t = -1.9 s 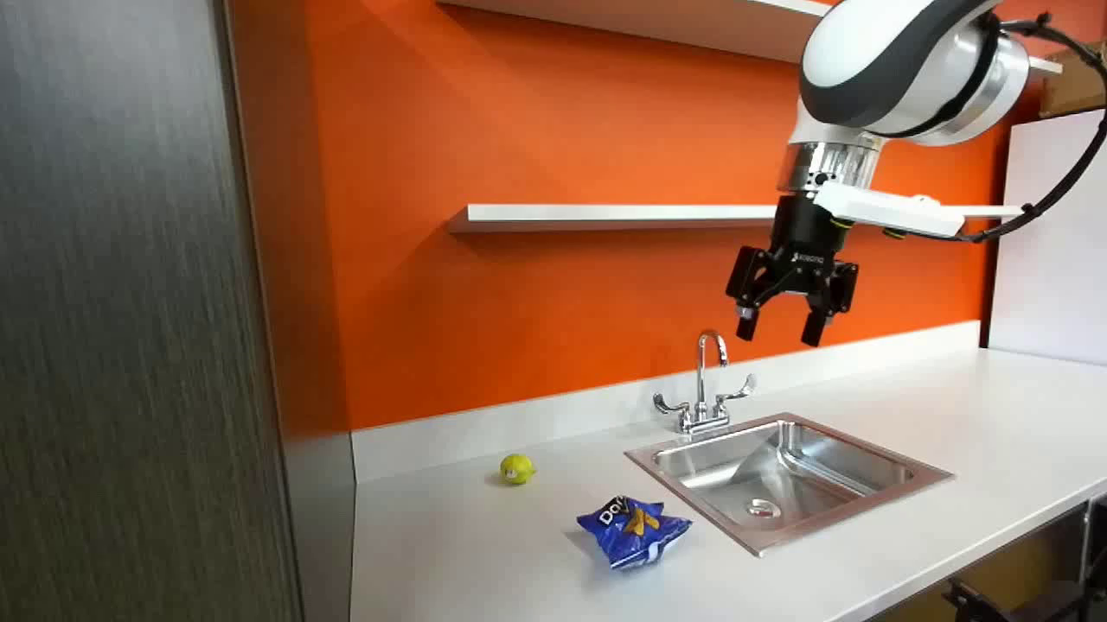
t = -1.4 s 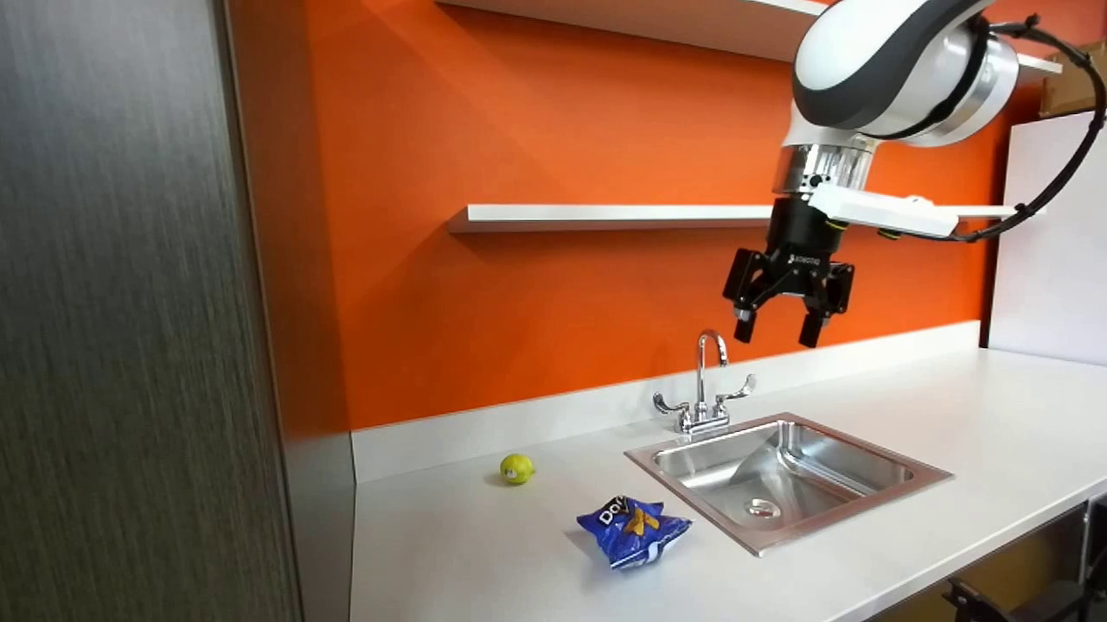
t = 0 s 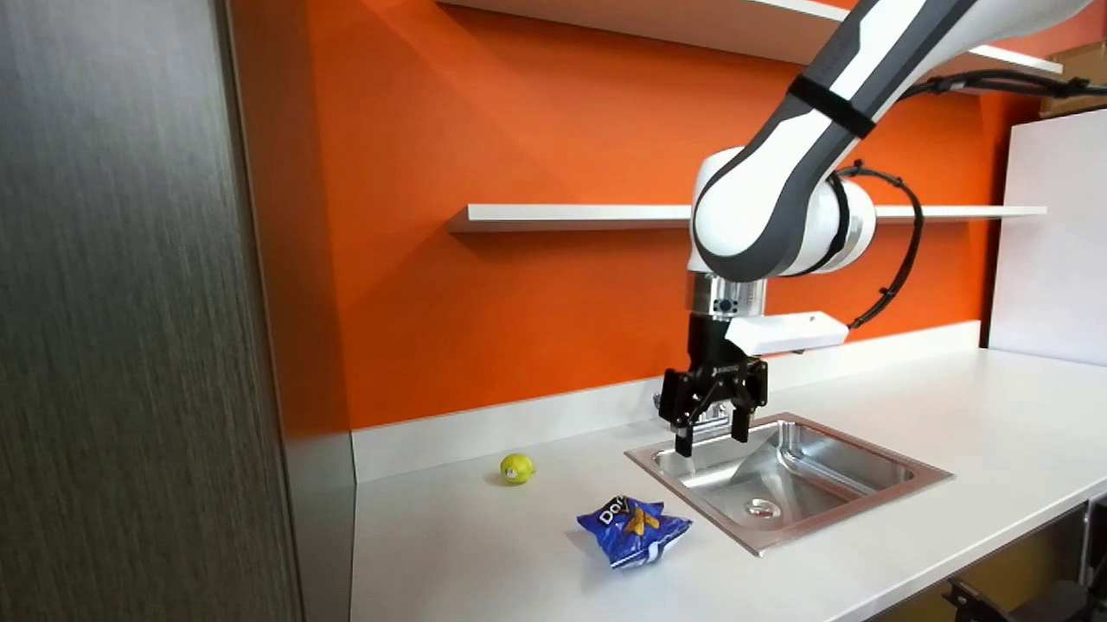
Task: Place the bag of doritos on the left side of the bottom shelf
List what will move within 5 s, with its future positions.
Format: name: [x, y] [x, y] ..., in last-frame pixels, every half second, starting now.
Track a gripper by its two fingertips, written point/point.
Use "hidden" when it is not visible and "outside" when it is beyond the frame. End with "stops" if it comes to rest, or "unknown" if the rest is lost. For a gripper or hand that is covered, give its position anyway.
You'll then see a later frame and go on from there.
blue Doritos bag: [633, 532] [633, 532] [633, 532] [633, 532] [633, 532] [634, 532] [638, 531] [642, 531] [641, 522] [638, 511] [633, 485]
gripper: [735, 437]/[687, 452] [718, 468]/[674, 489] [700, 485]/[655, 506] [675, 491]/[629, 510] [667, 493]/[622, 511] [669, 497]/[623, 516] [668, 505]/[622, 525] [654, 519]/[634, 528] [640, 512]/[638, 513] [638, 507]/[637, 507] [626, 471]/[625, 472]

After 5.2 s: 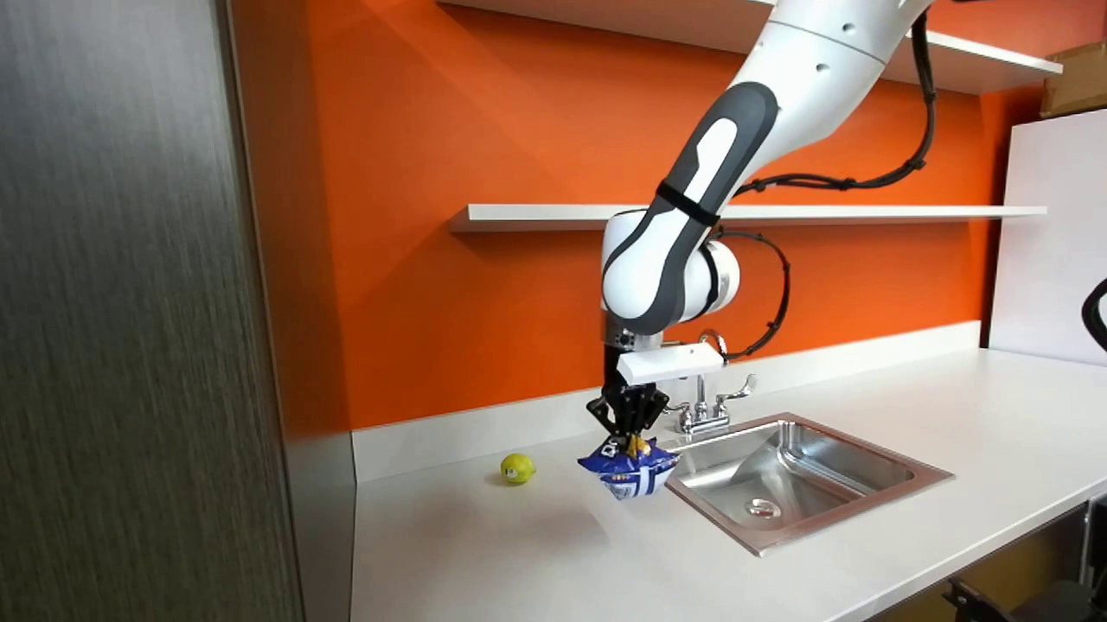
blue Doritos bag: [630, 468] [638, 412] [614, 296] [591, 187] [581, 147] [564, 145] [553, 159] [552, 174] [553, 187] stops
gripper: [626, 455]/[626, 455] [636, 400]/[636, 400] [611, 281]/[611, 281] [590, 175]/[589, 175] [582, 133]/[581, 132] [565, 133]/[564, 133] [552, 148]/[551, 148] [551, 165]/[551, 165] [555, 167]/[544, 166] [567, 164]/[529, 161] [568, 166]/[522, 159]

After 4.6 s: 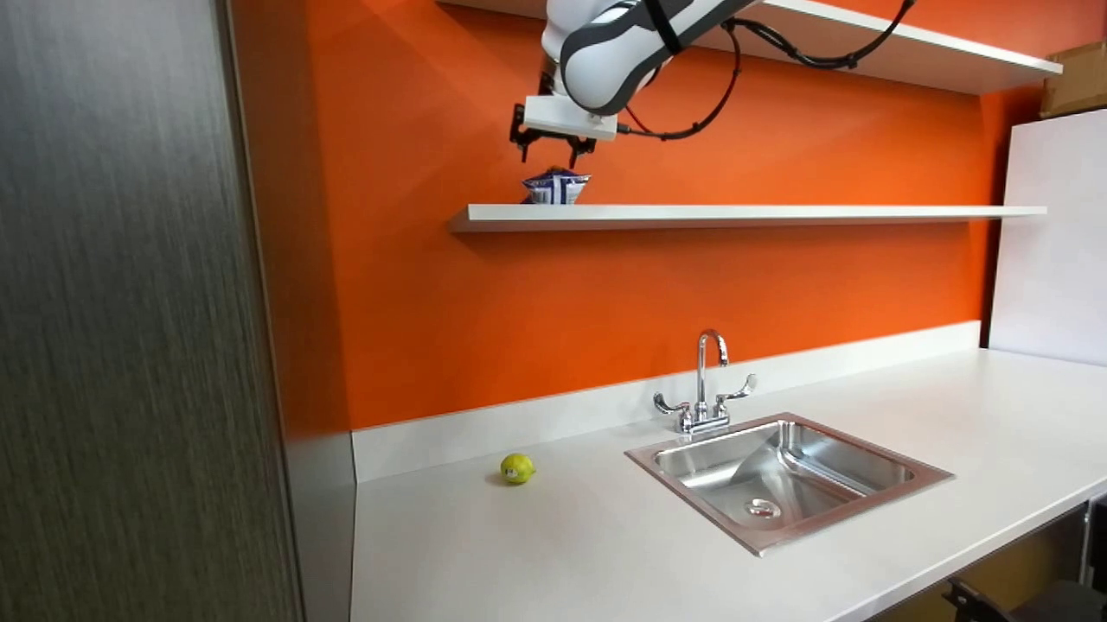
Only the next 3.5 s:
gripper: [569, 163]/[526, 160] [568, 166]/[522, 158] [596, 118]/[549, 108] [638, 130]/[590, 122] [682, 131]/[627, 129] [739, 163]/[676, 166] [778, 229]/[715, 231] [798, 285]/[747, 281]

